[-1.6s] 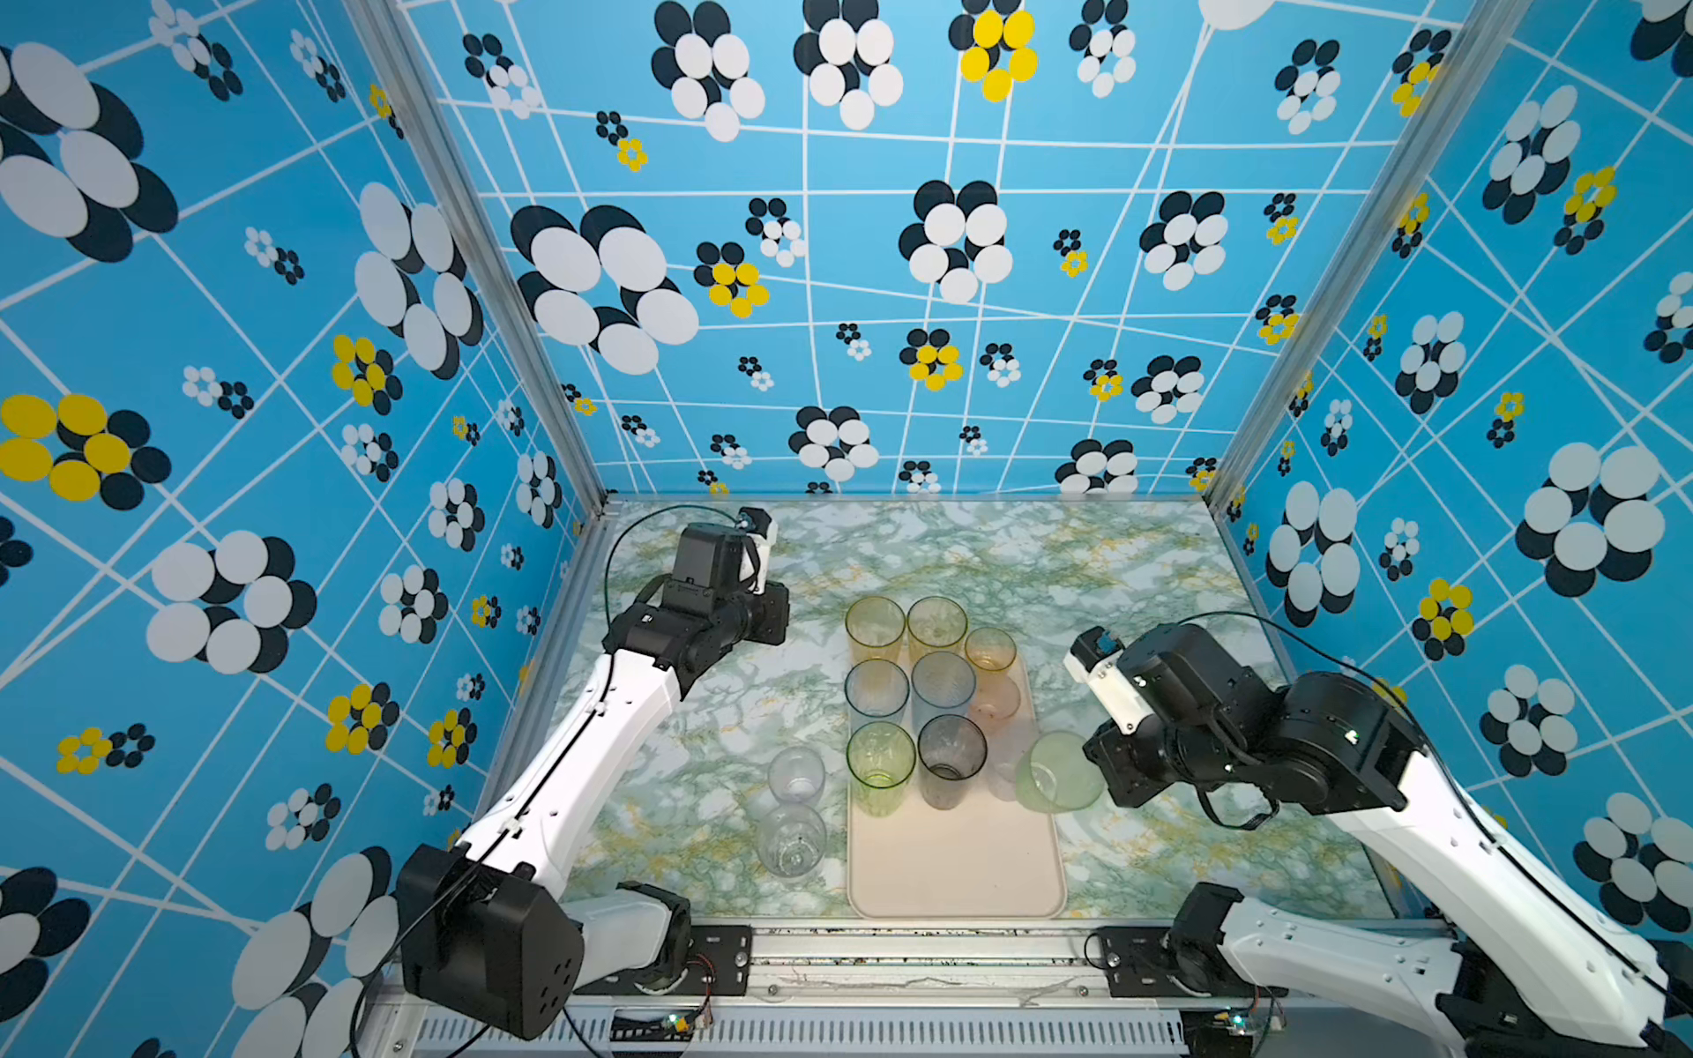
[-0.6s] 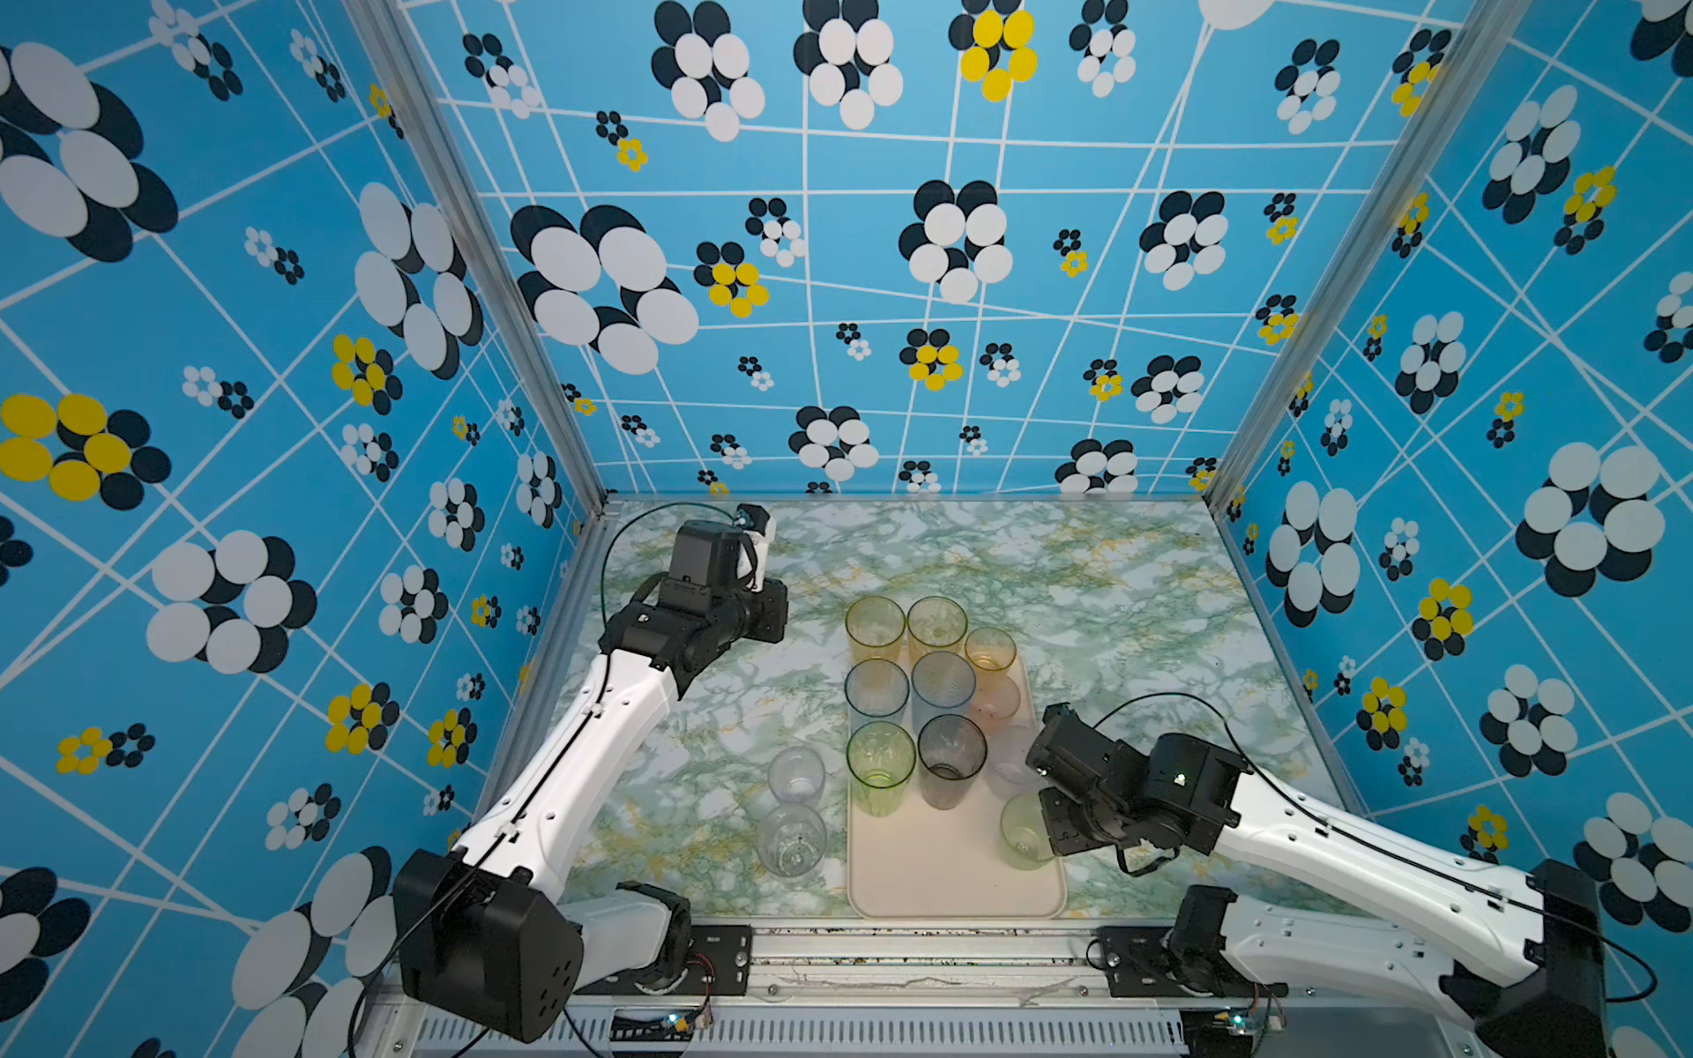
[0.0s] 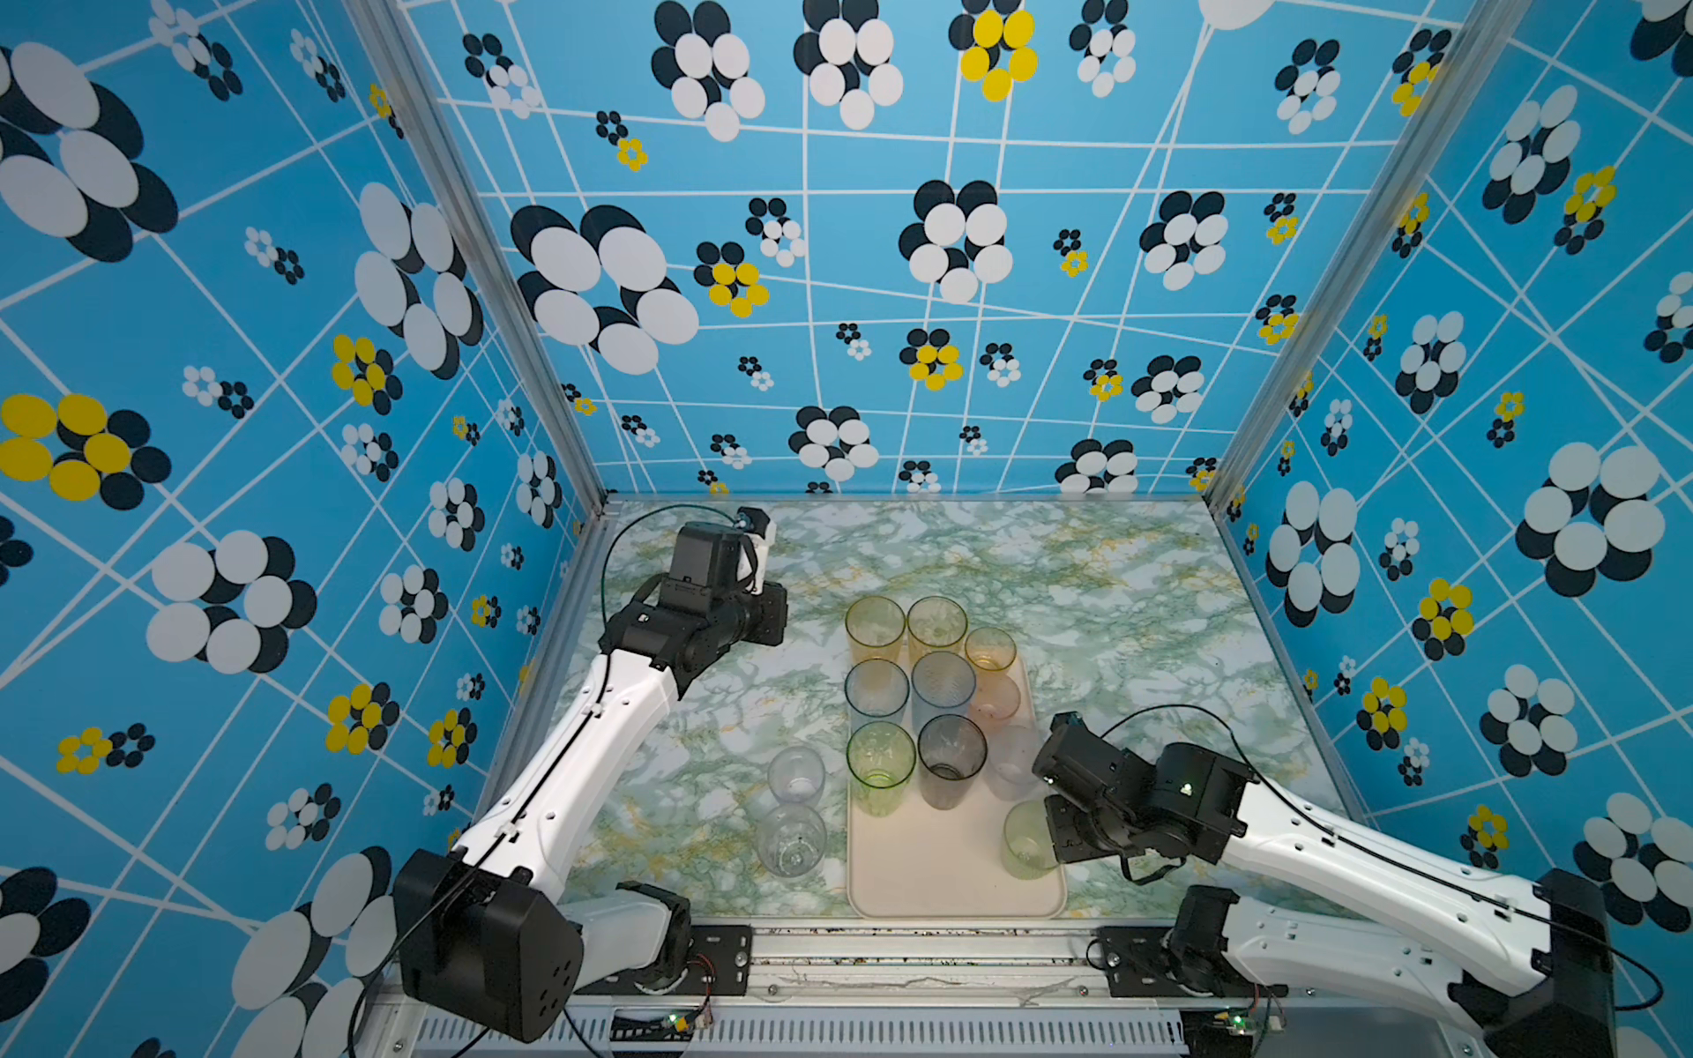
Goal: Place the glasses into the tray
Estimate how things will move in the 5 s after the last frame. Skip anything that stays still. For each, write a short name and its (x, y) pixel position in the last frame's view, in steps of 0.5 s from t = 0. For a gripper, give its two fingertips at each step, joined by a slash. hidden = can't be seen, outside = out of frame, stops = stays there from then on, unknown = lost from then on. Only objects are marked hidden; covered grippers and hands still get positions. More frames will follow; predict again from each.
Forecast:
frosted colourless glass: (796, 778) (796, 778) (796, 778) (796, 778) (796, 778) (796, 778) (796, 778) (796, 778) (797, 775) (794, 760) (778, 709)
robot's left gripper: (772, 599)/(784, 600) (771, 600)/(784, 602) (767, 611)/(780, 614) (764, 670)/(776, 672) (773, 748)/(784, 748) (767, 759)/(778, 759) (765, 762)/(776, 761) (767, 765)/(777, 765) (771, 768)/(776, 768) (770, 763)/(772, 763) (744, 699)/(746, 699)
robot's right gripper: (1064, 829)/(1065, 829) (1060, 831)/(1073, 829) (1052, 782)/(1078, 777) (1063, 645)/(1097, 640) (1038, 631)/(1067, 628) (1036, 636)/(1064, 633) (1039, 640)/(1067, 638) (1038, 640)/(1067, 638) (1037, 641)/(1066, 639) (1038, 648)/(1066, 645) (1057, 645)/(1086, 645)

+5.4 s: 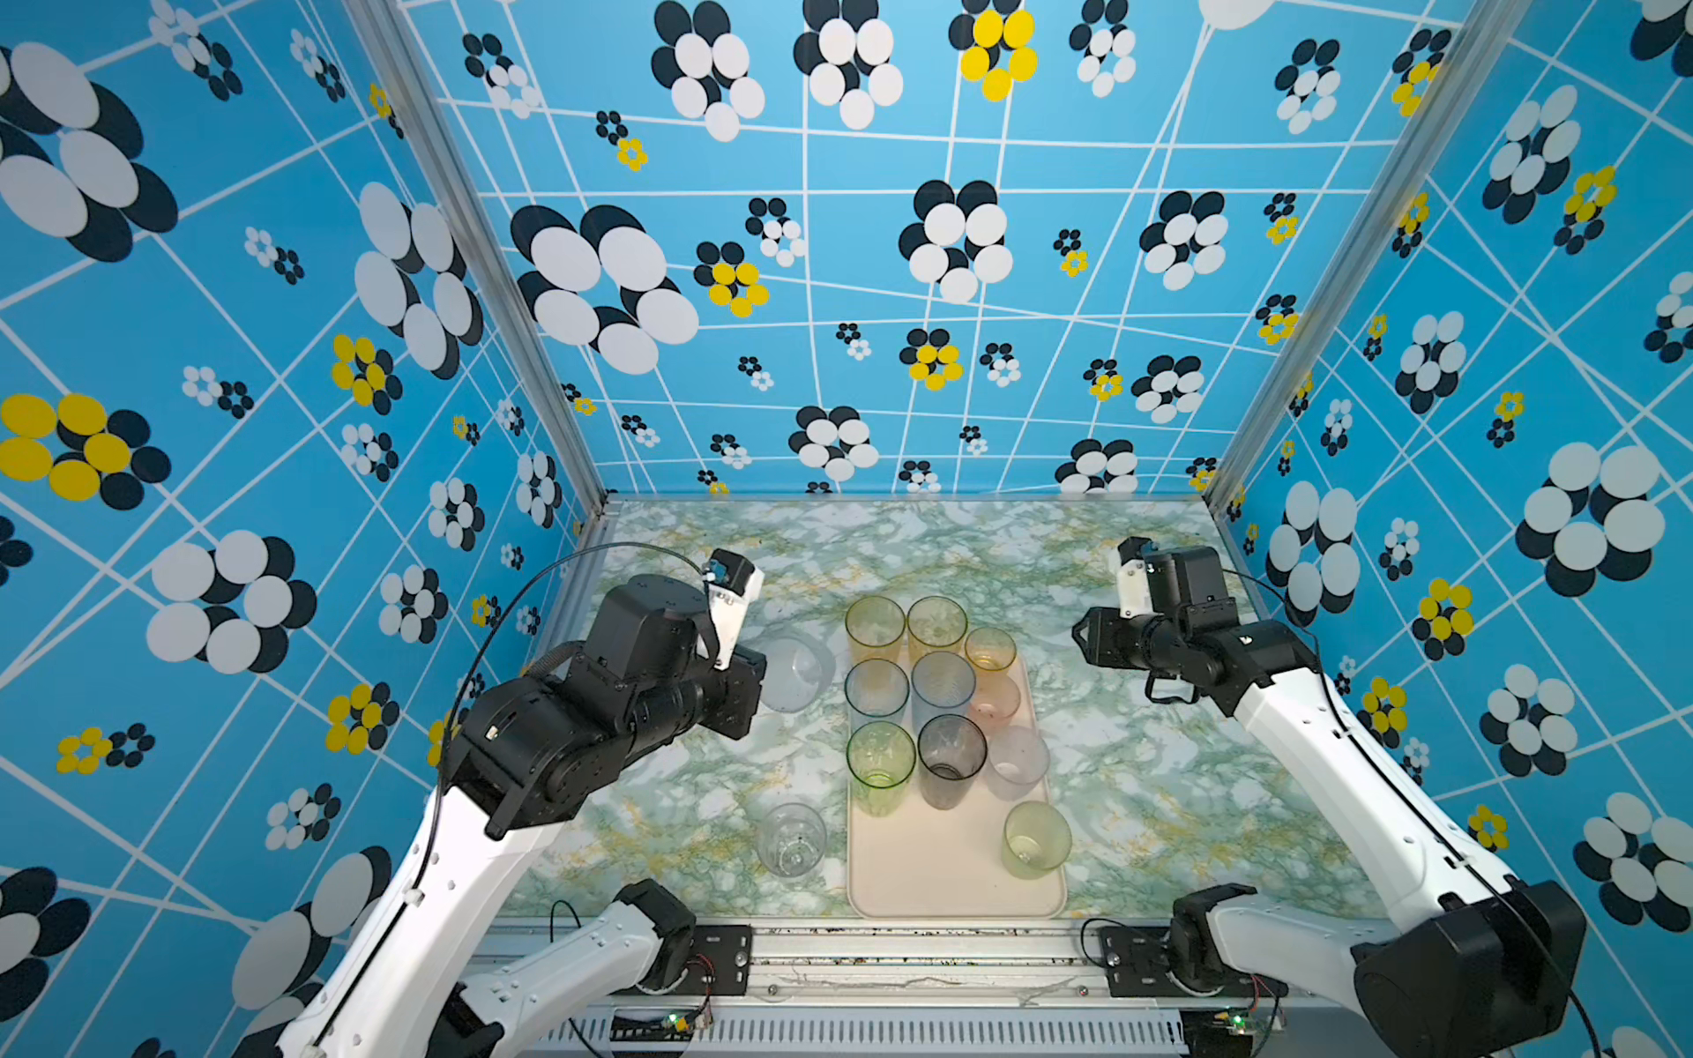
frosted colourless glass: (788, 669) (907, 812) (956, 858) stops
robot's left gripper: (761, 661)/(762, 661) (901, 799)/(903, 801) (945, 830)/(947, 831) (956, 842)/(956, 844) (956, 836)/(956, 837) (957, 831)/(958, 833) (956, 829)/(959, 834) (954, 826)/(959, 836) (952, 819)/(959, 836) stops

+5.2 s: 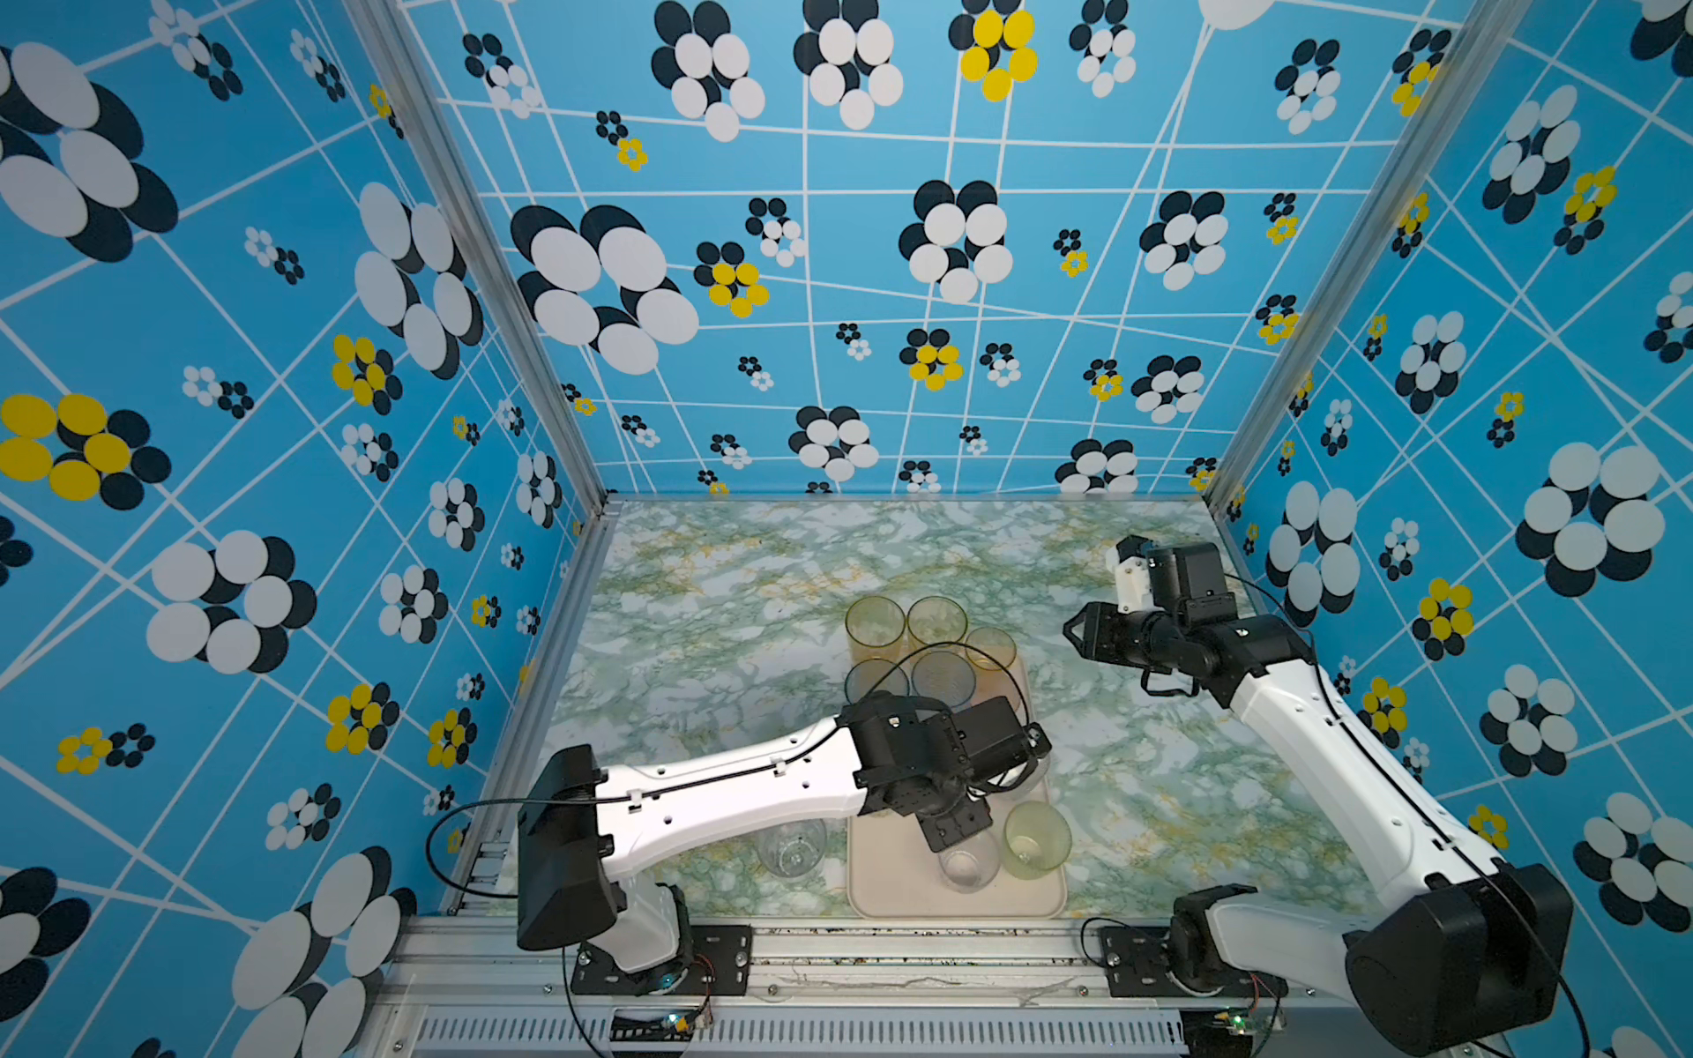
clear faceted glass: (791, 841) (791, 841) (791, 841) (791, 841) (791, 841) (791, 841) (791, 840) (798, 833) (807, 838) (832, 852) (869, 865)
robot's left gripper: (955, 795)/(963, 811) (840, 731)/(854, 744) (735, 760)/(753, 764) (752, 813)/(767, 813) (752, 822)/(766, 822) (751, 831)/(765, 830) (757, 833)/(765, 832) (761, 834)/(764, 834) (773, 824)/(775, 824) (785, 848)/(787, 849) (845, 845)/(847, 846)

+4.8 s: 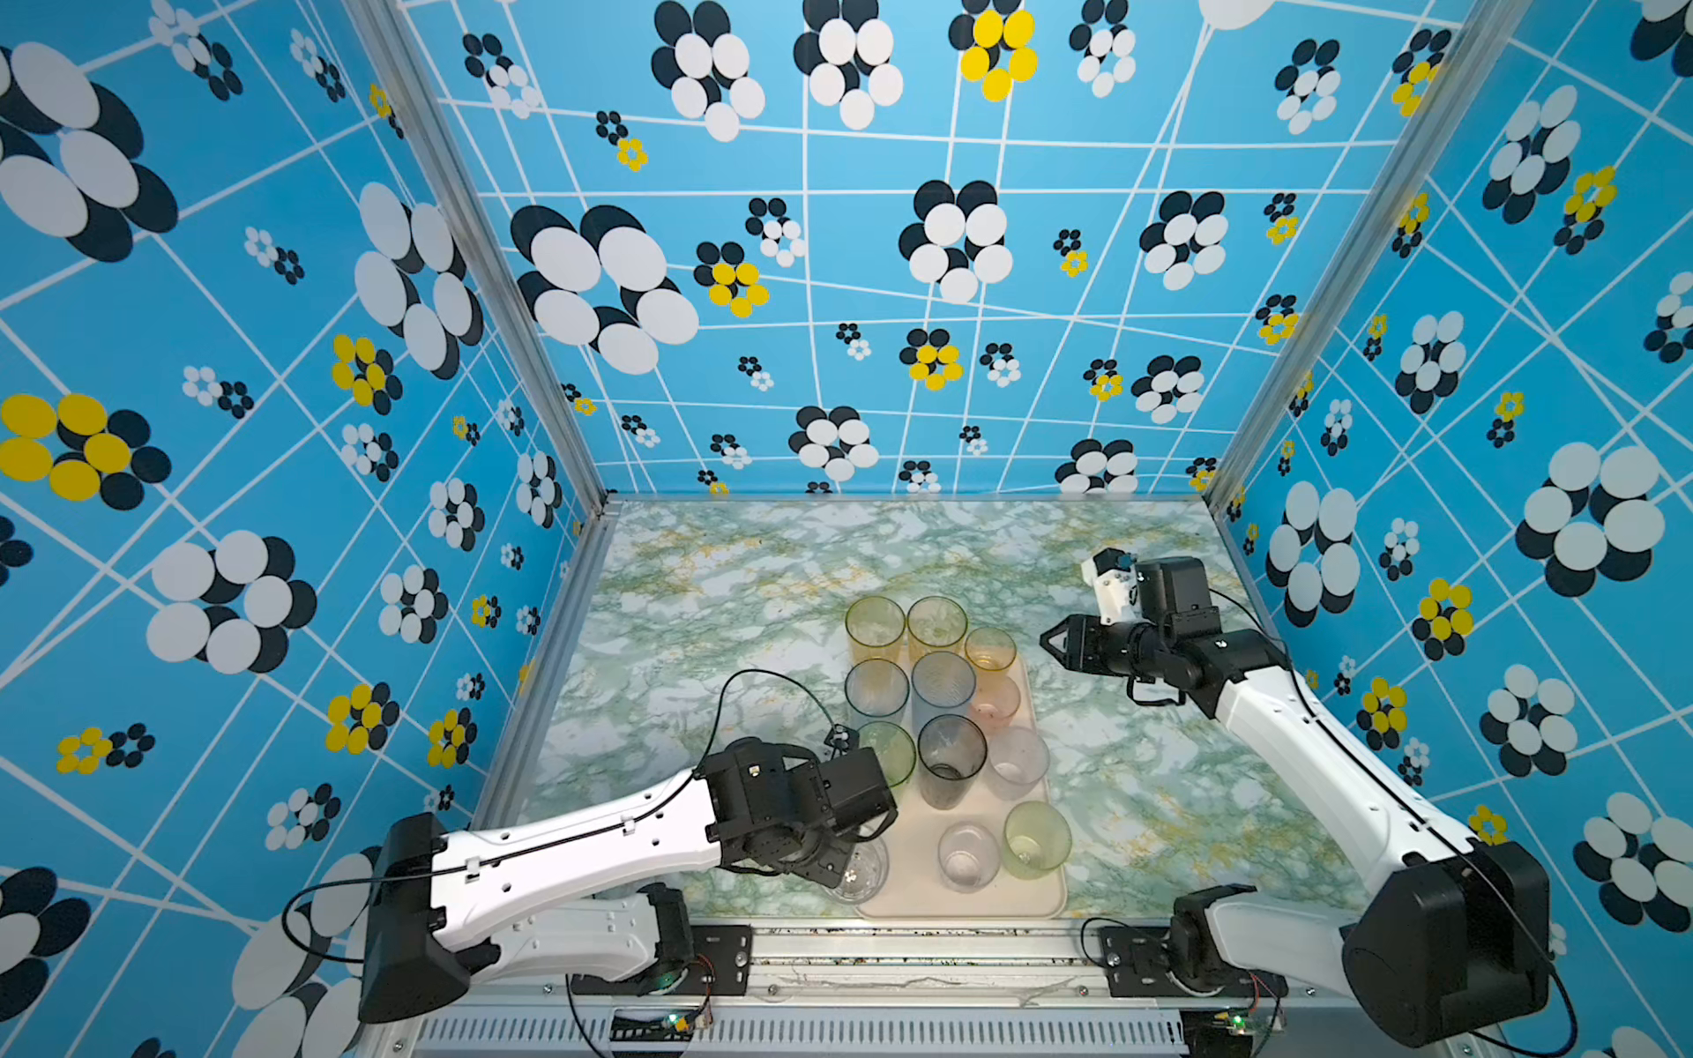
clear faceted glass: (852, 862) (889, 868) stops
robot's left gripper: (819, 848)/(821, 849) (858, 849)/(860, 850) (867, 847)/(869, 849) (866, 847)/(868, 847) (866, 852)/(868, 853) (864, 851)/(873, 856) (863, 850)/(874, 857) (862, 843)/(874, 850) (857, 818)/(878, 831) (799, 699)/(835, 709) (684, 598)/(764, 600)

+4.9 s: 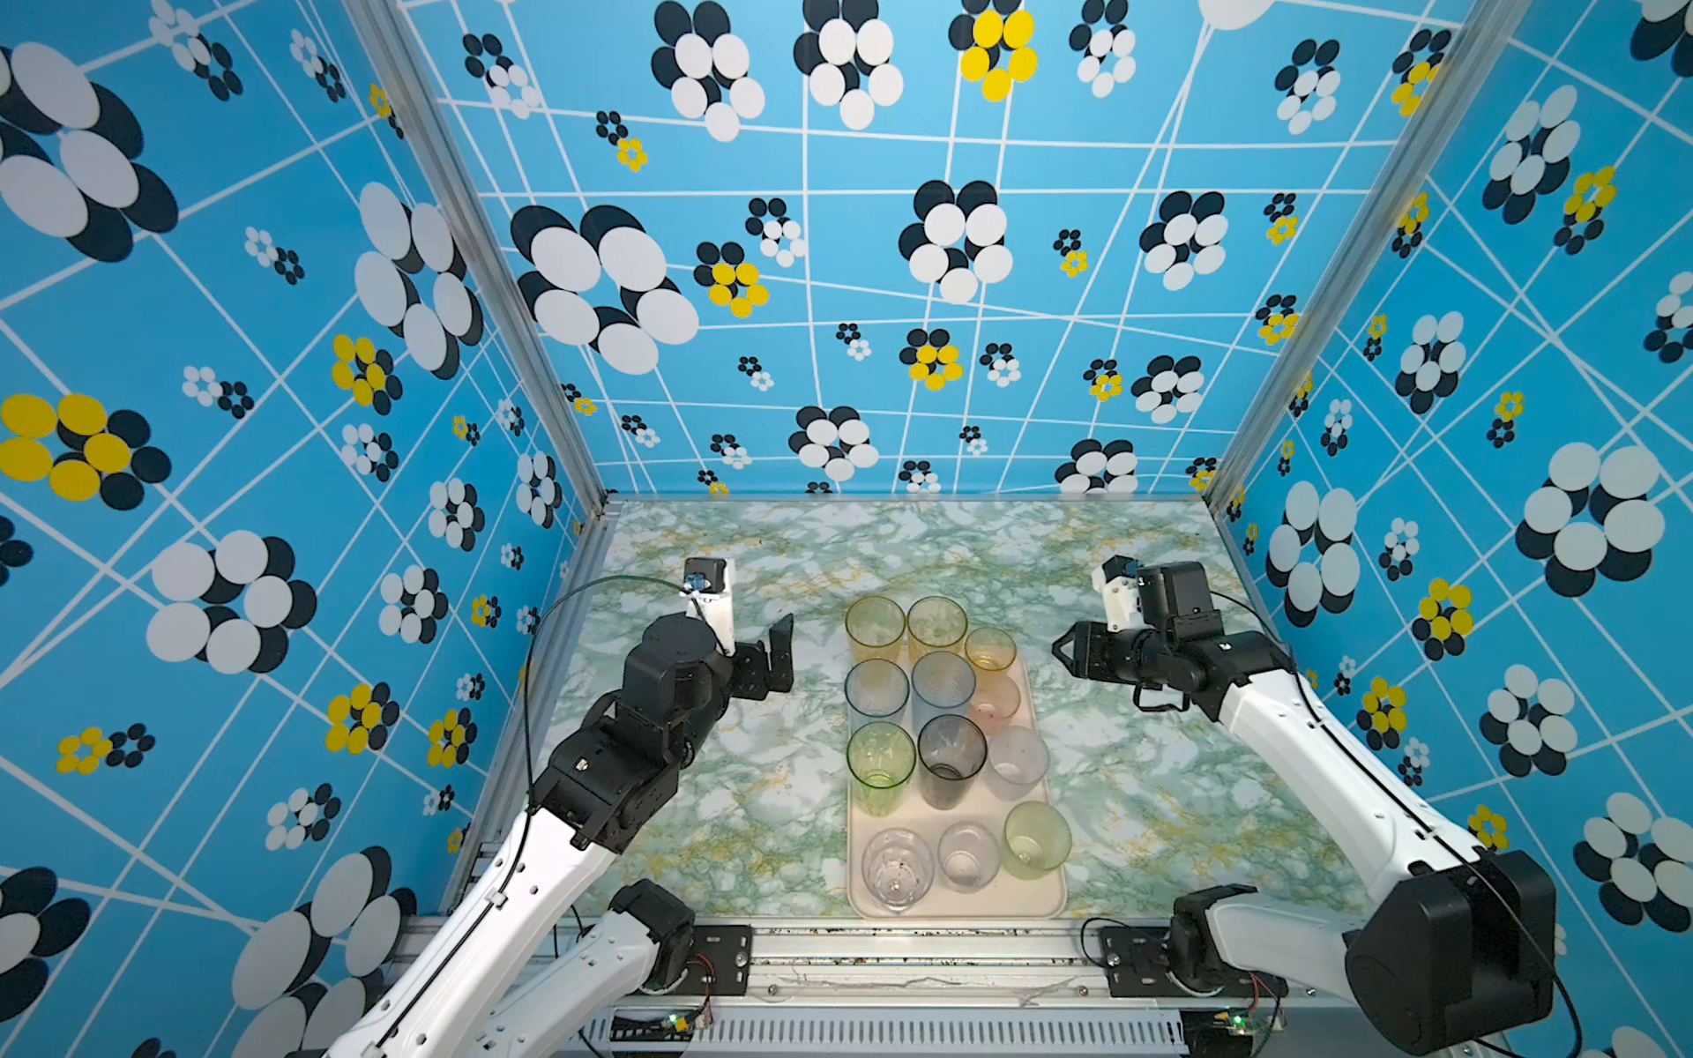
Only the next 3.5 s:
robot's left gripper: (712, 610)/(789, 618) (634, 649)/(705, 638) (667, 656)/(731, 652) (676, 642)/(739, 641) stops
robot's right gripper: (1054, 649)/(1081, 652) (1090, 641)/(1125, 646) (1130, 639)/(1178, 649) (1153, 649)/(1200, 663) (1145, 633)/(1192, 647) (1115, 628)/(1179, 640) stops

